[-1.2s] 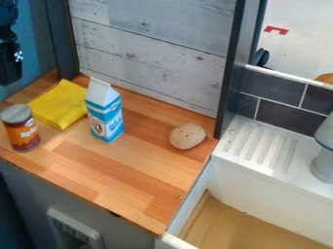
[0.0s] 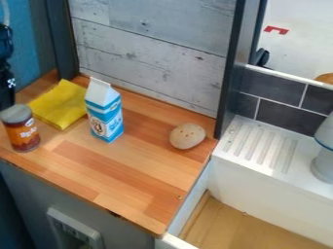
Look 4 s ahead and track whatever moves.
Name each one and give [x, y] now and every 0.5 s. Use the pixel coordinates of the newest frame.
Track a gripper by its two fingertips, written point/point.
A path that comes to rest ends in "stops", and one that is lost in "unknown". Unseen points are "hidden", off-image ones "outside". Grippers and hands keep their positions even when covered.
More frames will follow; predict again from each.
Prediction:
orange can with gray lid: [21, 128] [21, 128] [22, 129] [42, 139] [75, 154] [107, 163] [120, 171] stops
black robot gripper: [1, 111]/[10, 107] [4, 113]/[15, 109] [9, 117]/[20, 112] [30, 130]/[41, 124] [63, 147]/[75, 140] [97, 157]/[109, 151] [109, 153]/[121, 147] [67, 107]/[78, 102] [42, 80]/[52, 76]

